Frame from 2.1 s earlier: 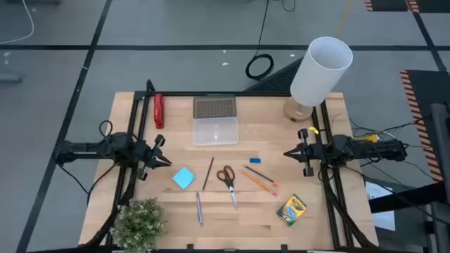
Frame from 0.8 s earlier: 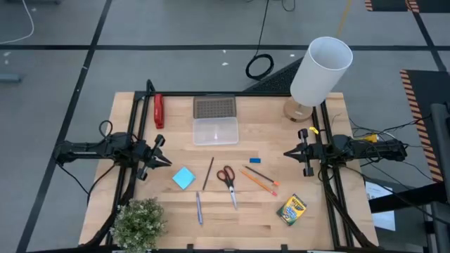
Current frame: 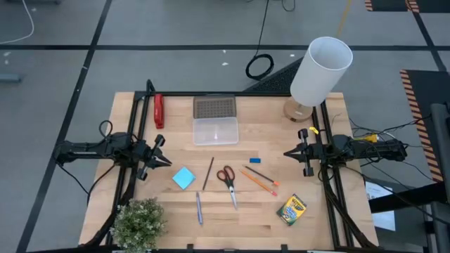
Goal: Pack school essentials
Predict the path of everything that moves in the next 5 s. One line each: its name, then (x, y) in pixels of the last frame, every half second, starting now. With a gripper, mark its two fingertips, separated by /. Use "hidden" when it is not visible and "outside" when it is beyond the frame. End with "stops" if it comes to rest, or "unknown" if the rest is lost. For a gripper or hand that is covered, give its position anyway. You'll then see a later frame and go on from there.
robot's left gripper: (171, 165)/(170, 166) (171, 165)/(170, 166) (171, 164)/(170, 166) (172, 162)/(172, 164) (172, 161)/(172, 162) (173, 161)/(172, 162) (174, 155)/(174, 156) (174, 155)/(174, 157) (175, 155)/(174, 157) (167, 143)/(167, 144) (176, 136)/(176, 138)
robot's right gripper: (284, 155)/(284, 155) (284, 155)/(284, 155) (284, 155)/(284, 155) (284, 155)/(284, 155) (284, 155)/(284, 155) (284, 150)/(284, 150) (290, 140)/(290, 140) (284, 134)/(284, 134) (281, 134)/(281, 134) (277, 143)/(277, 143) (271, 149)/(271, 149)

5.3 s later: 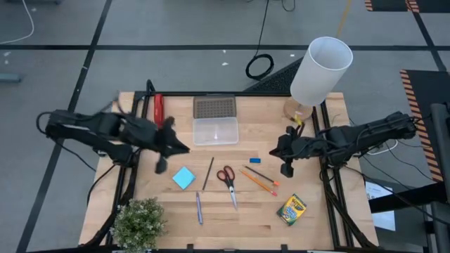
black pencil with pink eraser: (261, 175) (261, 175) (261, 175) (261, 175) (260, 176) (259, 176) (260, 177) (261, 176) (257, 171) (250, 164) (234, 143)
robot's left gripper: (192, 151)/(191, 153) (206, 161)/(206, 163) stops
robot's right gripper: (270, 154)/(270, 154) (271, 168)/(271, 168) (270, 179)/(270, 176) (267, 185)/(267, 178) (266, 181)/(267, 175) (267, 179)/(267, 178) (266, 180)/(267, 177) (269, 179)/(269, 177) (270, 177)/(270, 176) (260, 165)/(260, 165) (244, 141)/(245, 141)

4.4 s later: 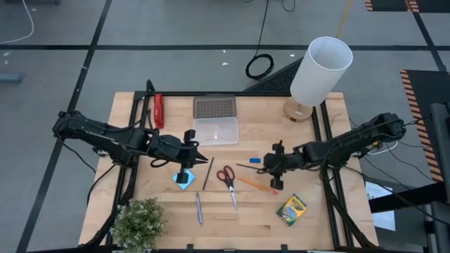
black pencil with pink eraser: (254, 168) (237, 147) (222, 130) (216, 128) (215, 124) (215, 123) (218, 128) (217, 134) (214, 139) stops
robot's left gripper: (208, 160)/(208, 162) (206, 161)/(206, 163) (205, 163)/(204, 165) (204, 163)/(204, 165) (205, 163)/(204, 165) (205, 163)/(204, 165) (206, 163)/(205, 165) (206, 163)/(205, 165) (206, 163)/(205, 165) (216, 167)/(216, 169) (216, 171)/(217, 179)
robot's right gripper: (263, 170)/(263, 169) (248, 146)/(248, 145) (230, 130)/(230, 129) (224, 127)/(224, 127) (221, 126)/(221, 126) (225, 124)/(225, 123) (224, 126)/(224, 124) (228, 126)/(228, 122) (244, 145)/(244, 139) (265, 166)/(264, 159) (268, 165)/(268, 159)

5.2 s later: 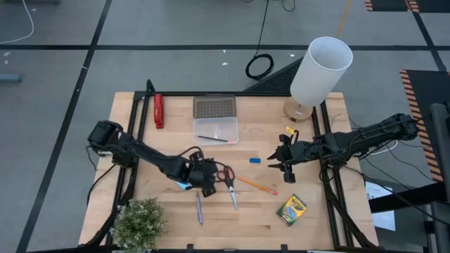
plain dark pencil: (208, 174) (208, 174) (208, 174) (208, 174) (208, 173) (209, 171) (212, 163) (216, 147) (218, 135) stops
robot's left gripper: (212, 168)/(215, 177) (207, 171)/(212, 176) (205, 171)/(210, 176) (205, 176)/(209, 180) (205, 176)/(207, 178) (207, 175)/(207, 176) (208, 166)/(209, 167) (210, 148)/(210, 148) (214, 132)/(214, 132) stops

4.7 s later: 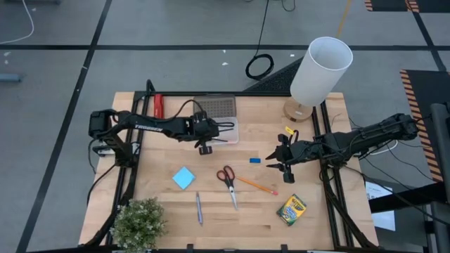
robot's left gripper: (212, 132)/(212, 133) (210, 132)/(211, 134) (212, 133)/(212, 136) (211, 135)/(212, 139) stops
robot's right gripper: (267, 165)/(266, 159) (267, 165)/(266, 159) (267, 165)/(266, 159) (266, 169)/(265, 163) (264, 177)/(263, 171) (265, 191)/(264, 182) (267, 193)/(267, 185) (264, 192)/(265, 185) (266, 188)/(267, 184) (268, 186)/(268, 185) (265, 182)/(265, 181)

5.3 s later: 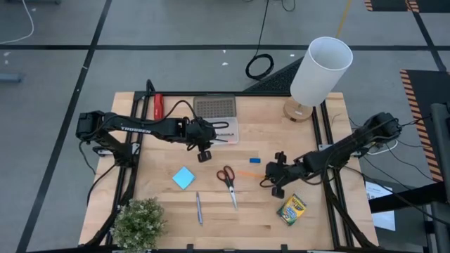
orange pencil: (258, 176) (257, 171) (257, 166) (256, 165) (255, 164) (255, 163) (253, 161) (247, 155) (228, 139) (215, 135) (213, 136)
robot's left gripper: (212, 140)/(213, 143) (228, 151)/(228, 157) (234, 156)/(233, 169) (243, 157)/(242, 168) (244, 156)/(243, 166) (243, 159)/(243, 161) (243, 159)/(243, 160) (235, 153)/(235, 154) (217, 140)/(217, 140) (206, 136)/(206, 137) (207, 138)/(207, 139)
robot's right gripper: (265, 178)/(265, 177) (266, 170)/(266, 169) (264, 167)/(264, 167) (263, 166)/(263, 165) (261, 166)/(262, 165) (261, 166)/(261, 165) (261, 167)/(262, 161) (270, 174)/(270, 163) (273, 178)/(272, 167) stops

